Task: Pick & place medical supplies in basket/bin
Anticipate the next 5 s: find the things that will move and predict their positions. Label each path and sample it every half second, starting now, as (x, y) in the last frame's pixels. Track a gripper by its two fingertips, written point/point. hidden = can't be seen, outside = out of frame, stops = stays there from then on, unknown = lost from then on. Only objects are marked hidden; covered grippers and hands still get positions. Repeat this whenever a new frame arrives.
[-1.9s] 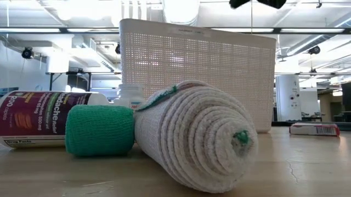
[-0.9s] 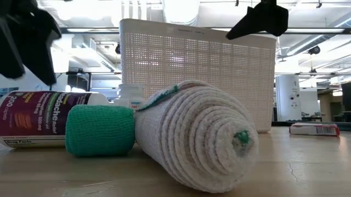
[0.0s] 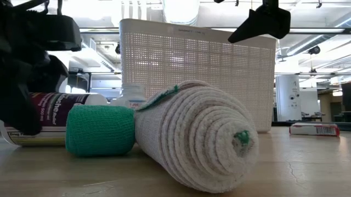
purple-labelled headache relief bottle: (53, 119) hidden (177, 19) hidden hidden hidden hidden hidden hidden hidden hidden
green bandage roll: (100, 131) (72, 139) (66, 137) (59, 142) (52, 147) (52, 147) (59, 143) hidden hidden hidden hidden
robot's left gripper: (63, 119)/(43, 126) (36, 29)/outside outside (158, 24)/(169, 19) outside (114, 21)/outside (101, 106)/(53, 110) (93, 146)/(47, 186) outside outside (155, 29)/(162, 18)
robot's right gripper: (216, 4)/(229, 40) (215, 3)/(230, 41) outside/(220, 13) outside outside/(252, 18) outside/(259, 21) (258, 0)/(267, 35) (261, 7)/(269, 39) outside/(267, 30) outside/(258, 18) outside/(264, 24)

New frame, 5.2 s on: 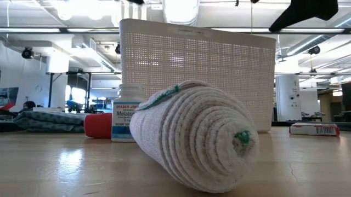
white melatonin bottle: (130, 114) (130, 114) (130, 114) (130, 114) (110, 101) (85, 85) (59, 69) hidden hidden hidden hidden
robot's left gripper: (147, 2)/outside (108, 37)/(129, 18) (132, 71)/(154, 65) (123, 70)/(146, 65) (121, 87)/(151, 82) (118, 104)/(141, 103) (75, 67)/(90, 65) outside (162, 14)/(174, 12) outside outside
robot's right gripper: (252, 3)/(269, 30) (250, 26)/(269, 46) (256, 23)/(275, 47) (255, 21)/(275, 46) (254, 22)/(273, 46) (255, 25)/(274, 48) (256, 27)/(275, 49) (256, 26)/(274, 48) (263, 19)/(281, 42) outside outside

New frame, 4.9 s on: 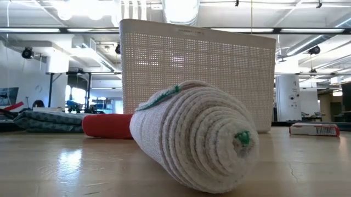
blue box: hidden hidden (285, 134) (273, 132) (269, 131) (263, 131) (256, 125) (248, 104) (250, 82) (243, 78) hidden
white elastic bandage roll: (196, 135) (196, 135) (196, 135) (196, 135) (196, 135) (191, 136) (160, 137) (117, 138) (159, 138) (143, 139) (120, 140)
robot's left gripper: outside outside outside (174, 11)/outside (200, 87)/(221, 79) (177, 118)/(193, 118) (173, 143)/(193, 145) (173, 141)/(193, 143) (183, 136)/(206, 138) (156, 75)/(178, 71) outside
robot's right gripper: outside outside outside outside (321, 110)/outside (276, 109)/(302, 141) (247, 109)/(270, 141) (248, 62)/(267, 108) (221, 50)/(241, 89) (227, 48)/(236, 66) outside

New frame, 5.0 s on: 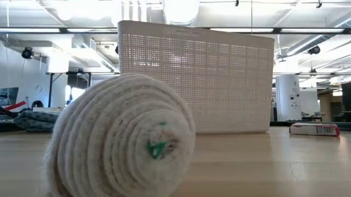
robot's left gripper: outside (80, 69)/(92, 65) (100, 100)/(94, 116) (115, 118)/(109, 125) (108, 123)/(103, 124) outside (172, 42)/(178, 37) outside (87, 5)/outside (106, 13)/outside (120, 9)/outside
robot's right gripper: outside (189, 35)/(200, 50) outside/(209, 8) outside outside outside outside outside outside (312, 103)/outside (306, 123)/(348, 135)

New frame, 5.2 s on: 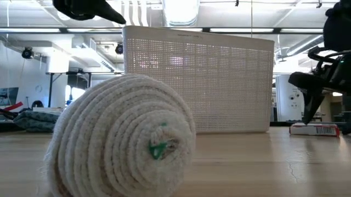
small red and white box: (314, 130) (309, 127) (294, 80) (277, 12) hidden hidden hidden hidden hidden hidden hidden
robot's left gripper: (127, 13)/outside (132, 15)/outside (133, 16)/outside (121, 17)/outside (121, 51)/(144, 23) (154, 101)/(188, 88) (146, 131)/(172, 127) (103, 93)/(117, 90) outside (148, 6)/outside outside
robot's right gripper: (303, 123)/(341, 133) (312, 126)/(326, 130) (309, 112)/(309, 112) outside outside/(233, 8) outside/(242, 7) outside/(249, 5) outside/(252, 7) outside/(253, 8) outside/(255, 6) outside/(287, 19)

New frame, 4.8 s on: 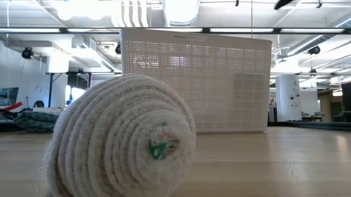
white elastic bandage roll: (120, 140) (120, 140) (120, 140) (121, 140) (95, 88) hidden hidden hidden hidden hidden hidden
robot's left gripper: outside outside (134, 19)/(61, 15) (142, 67)/(66, 72) (83, 128)/(49, 132) outside (163, 11)/(169, 6) (149, 5)/outside outside outside outside
robot's right gripper: outside/(272, 7) (278, 12)/(300, 35) outside/(312, 25) outside/(317, 21) outside/(317, 22) outside/(311, 21) outside/(299, 14) outside/(301, 10) outside outside outside

